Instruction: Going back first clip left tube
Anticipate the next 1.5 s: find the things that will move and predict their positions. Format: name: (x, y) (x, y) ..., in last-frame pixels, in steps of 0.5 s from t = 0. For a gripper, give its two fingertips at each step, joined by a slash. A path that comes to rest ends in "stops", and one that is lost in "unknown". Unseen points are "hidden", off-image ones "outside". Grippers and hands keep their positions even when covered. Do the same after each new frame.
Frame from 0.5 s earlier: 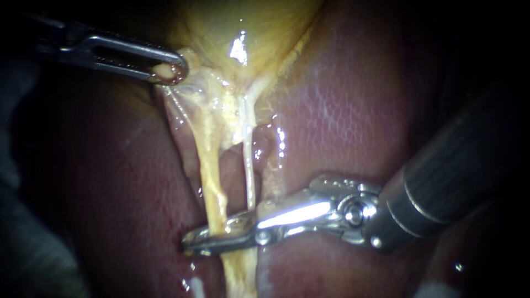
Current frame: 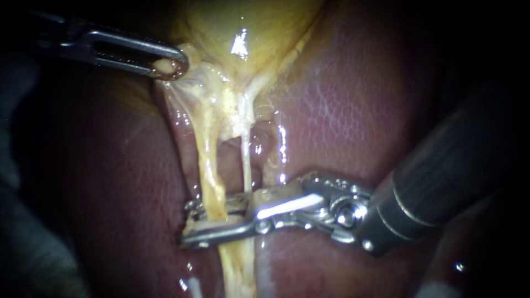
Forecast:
left gripper: (187, 61)/(181, 73) (186, 60)/(181, 73) (184, 60)/(178, 73) (200, 75)/(194, 86)
right gripper: (187, 207)/(181, 243) (226, 183)/(218, 228) (311, 140)/(307, 193) (316, 148)/(317, 203)

